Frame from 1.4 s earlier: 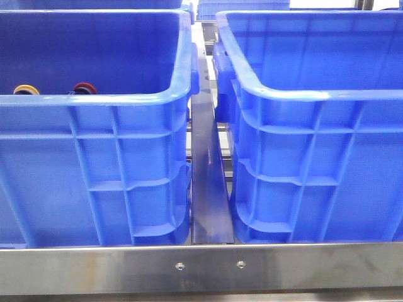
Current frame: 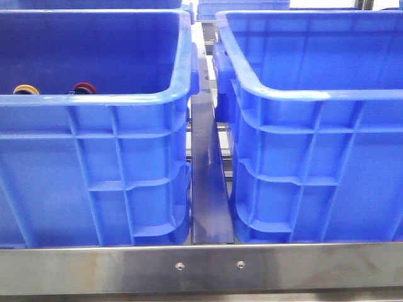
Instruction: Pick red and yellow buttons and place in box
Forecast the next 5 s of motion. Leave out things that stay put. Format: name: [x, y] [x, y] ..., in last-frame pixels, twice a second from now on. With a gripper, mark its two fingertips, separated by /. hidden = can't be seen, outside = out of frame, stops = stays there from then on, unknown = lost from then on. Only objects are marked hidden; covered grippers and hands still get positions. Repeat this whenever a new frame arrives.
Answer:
yellow push button: [23, 98] [21, 98] [20, 98] [19, 98] [17, 90] [15, 81] [61, 55] [118, 26] [163, 2] stops
left gripper: outside outside outside [0, 111]/[43, 105] [0, 104]/[35, 98] [0, 97]/[28, 91] [44, 71]/[65, 70] [99, 40]/[113, 46] [142, 15]/[151, 26] stops

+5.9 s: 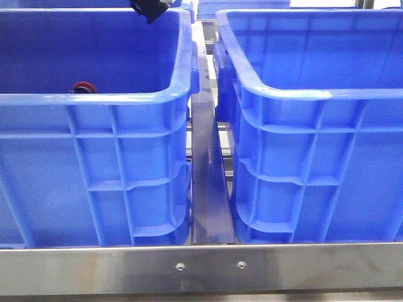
yellow push button: [162, 1] [162, 1] [181, 4] [236, 15] [316, 33] [335, 70] [326, 86] [324, 90] stops
left gripper: [142, 13]/[150, 24] [142, 13]/[150, 24] [134, 4]/[135, 14] [131, 0]/[129, 11] [132, 0]/[130, 11] [132, 0]/[130, 11] [132, 0]/[130, 11] [132, 0]/[130, 11] [132, 0]/[130, 11] [132, 0]/[130, 11] outside
right gripper: outside outside outside outside [326, 11]/[354, 8] [322, 53]/[347, 54] [313, 69]/[338, 70] [310, 74]/[336, 75] [313, 47]/[343, 49] [315, 25]/[348, 28] outside

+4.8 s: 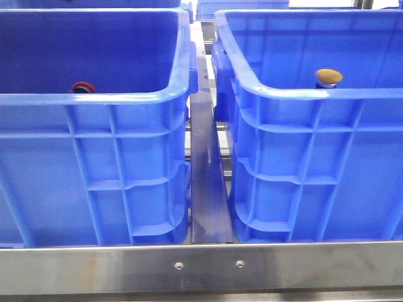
red push button: [78, 97] [78, 97] [78, 97] [78, 97] [118, 70] [168, 36] [213, 8] [234, 6] [240, 4] [246, 2] [325, 22]
left gripper: outside [11, 65]/[79, 59] [44, 105]/[102, 102] [57, 107]/[87, 104] [96, 80]/[118, 80] [141, 47]/[161, 49] [182, 20]/[199, 24] [205, 17]/[219, 26] [189, 10]/[195, 18] [173, 3]/[172, 10] outside
right gripper: outside outside outside outside outside outside outside [283, 0]/[278, 23] outside outside [380, 3]/[402, 6]

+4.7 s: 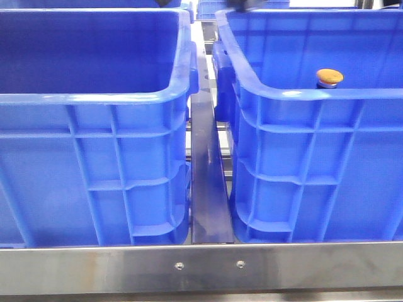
red push button: [248, 1] [376, 35] [385, 64] [394, 93] stops
right gripper: outside [380, 3]/[402, 6] [384, 42]/[402, 45] [388, 82]/[402, 84] [386, 80]/[402, 83] [390, 57]/[402, 60] [394, 35]/[402, 38] outside outside outside outside

